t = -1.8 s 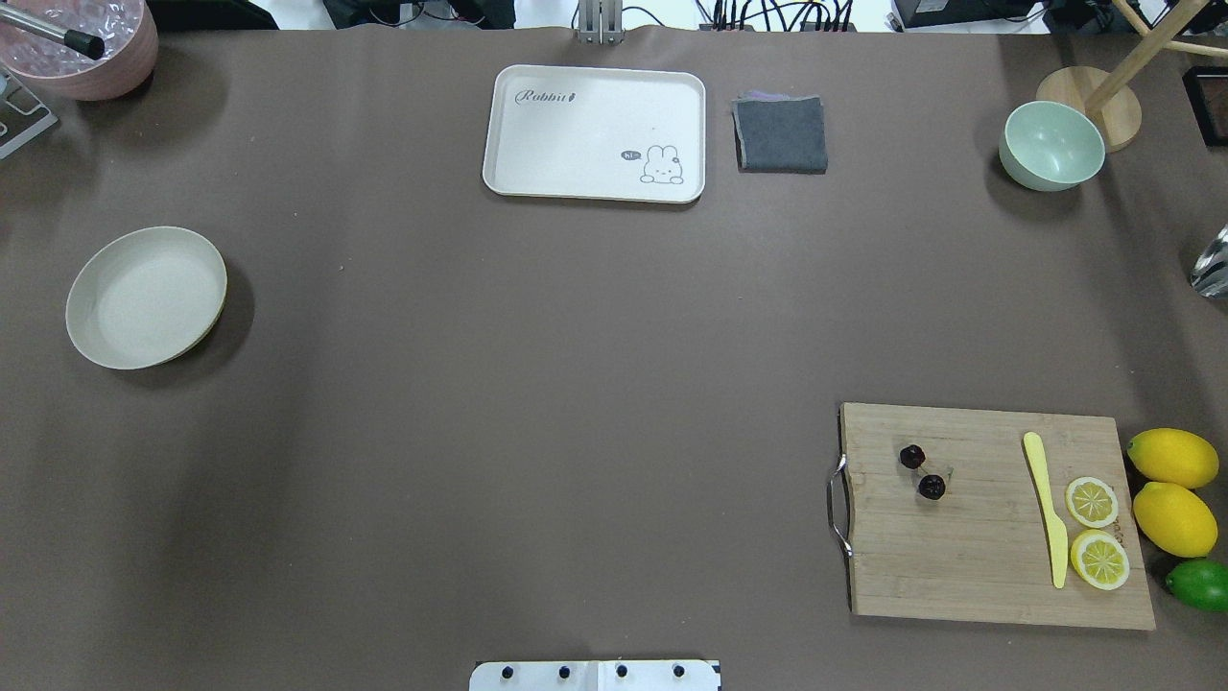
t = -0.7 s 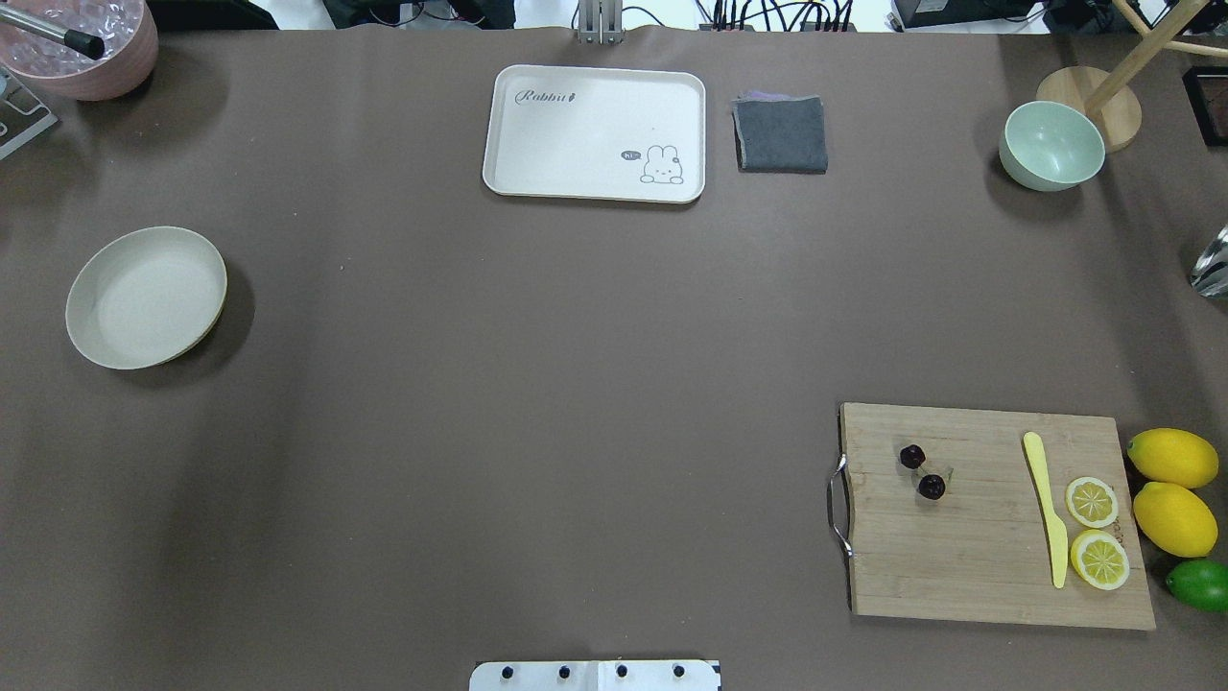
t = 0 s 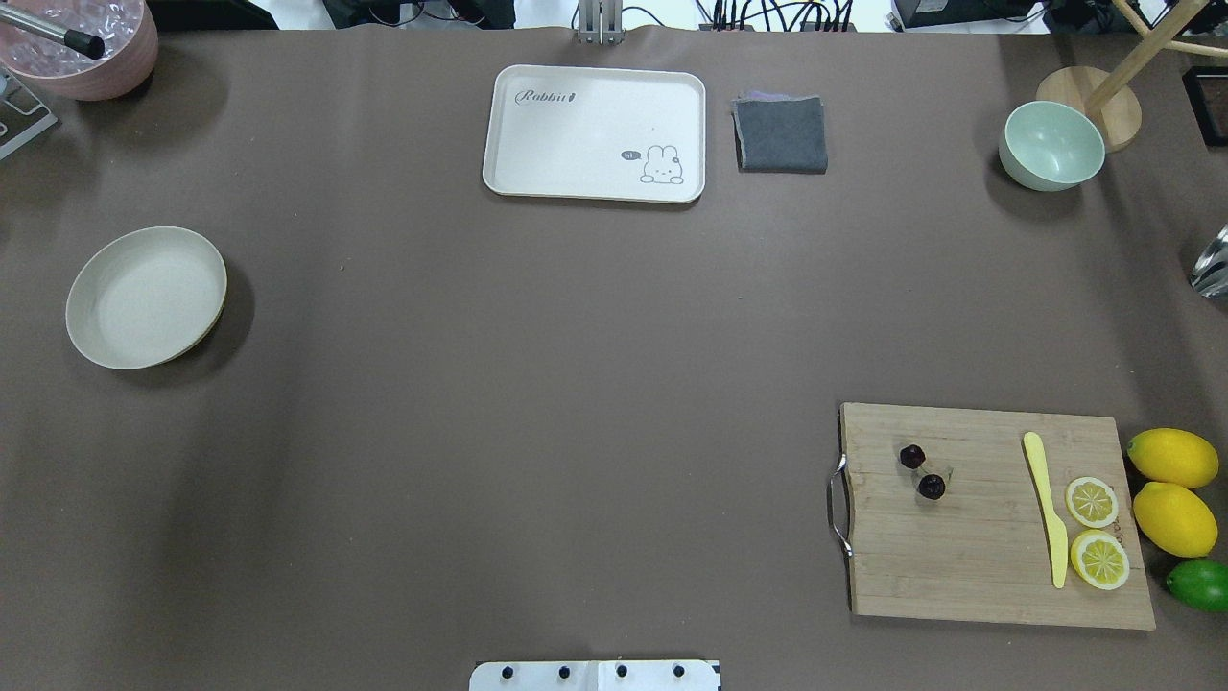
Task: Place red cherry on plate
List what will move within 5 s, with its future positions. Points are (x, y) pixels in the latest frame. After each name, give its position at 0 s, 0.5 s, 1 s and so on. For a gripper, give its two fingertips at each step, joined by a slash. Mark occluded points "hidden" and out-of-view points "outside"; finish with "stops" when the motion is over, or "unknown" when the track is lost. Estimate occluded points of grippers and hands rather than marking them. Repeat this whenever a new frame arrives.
robot's left gripper: outside outside outside outside outside outside outside outside/(46, 239) (38, 269)/(95, 277) (68, 288)/(104, 294) (78, 286)/(82, 287)

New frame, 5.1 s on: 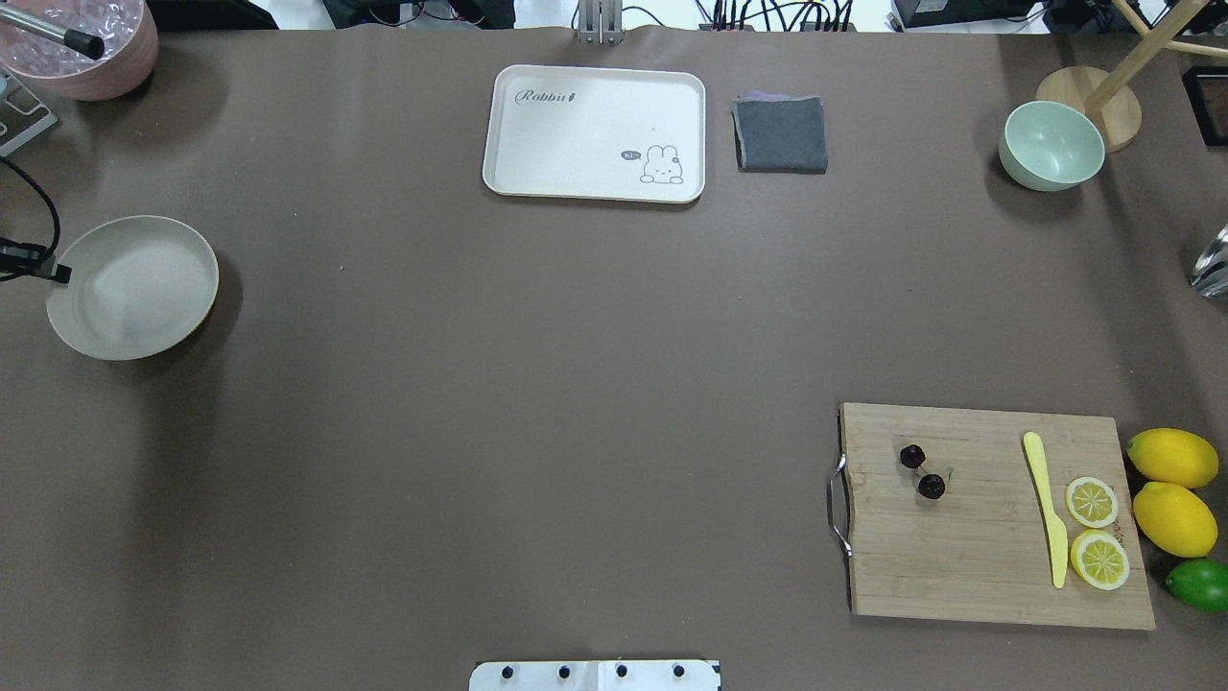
round cream plate: (132, 288) (132, 191) (254, 181) (499, 267) (592, 356) (603, 385) stops
robot's left gripper: (69, 276)/(73, 277) (49, 190)/(51, 190) (236, 191)/(239, 190) (442, 297)/(445, 296) (523, 388)/(526, 387) (529, 403)/(531, 402) (466, 329)/(513, 313) (382, 235)/(449, 222) (339, 184)/(410, 178) (332, 187)/(402, 181) (328, 193)/(399, 187)
robot's right gripper: outside outside outside outside outside (1093, 227)/(1167, 236) (1002, 282)/(1074, 290) (889, 367)/(959, 371) (869, 458)/(937, 445) (877, 464)/(944, 447) (887, 460)/(933, 449)

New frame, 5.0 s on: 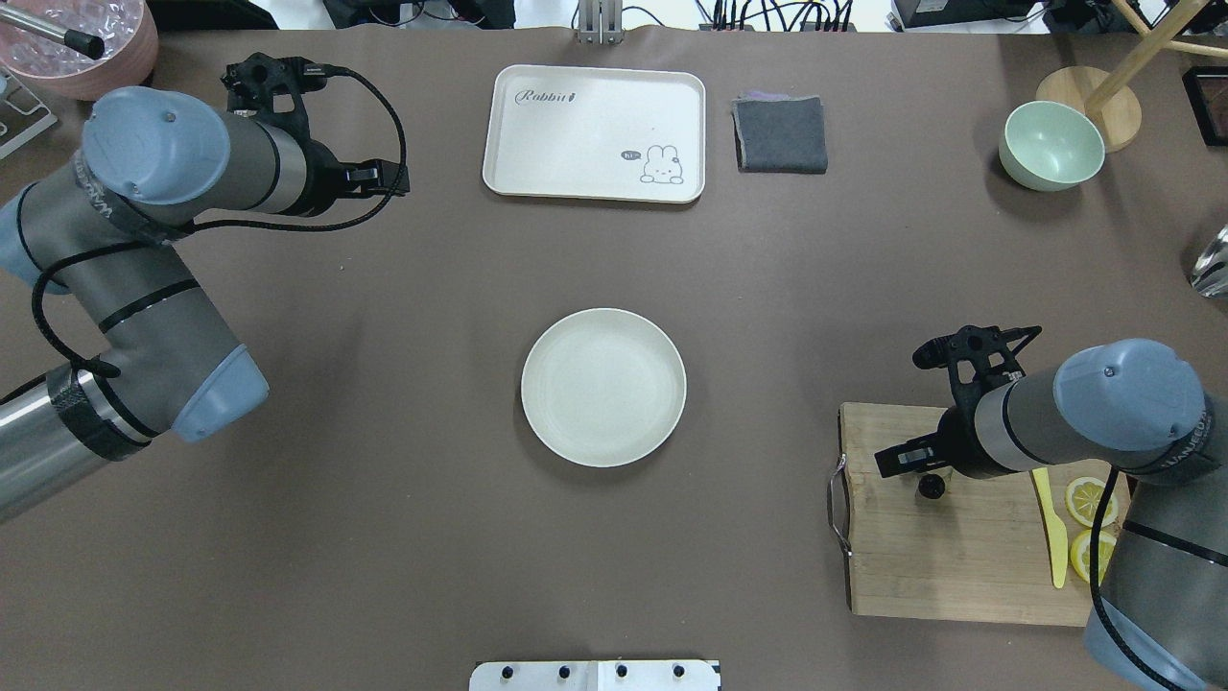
pair of dark red cherries: (923, 472) (920, 471) (886, 450) (807, 417) (702, 388) (627, 383) (600, 392) stops
robot's left gripper: (328, 193)/(399, 187) (328, 195)/(399, 189) (322, 190)/(392, 184) (226, 159)/(299, 163) (70, 132)/(147, 139) outside/(66, 130) outside/(27, 124) outside outside outside outside
robot's right gripper: (886, 461)/(933, 449) (897, 453)/(922, 447) (887, 430)/(902, 427) (787, 390)/(803, 387) (672, 357)/(687, 354) (614, 361)/(628, 358) (572, 357)/(606, 353) (625, 266)/(704, 263) (945, 205)/(1031, 187) outside outside

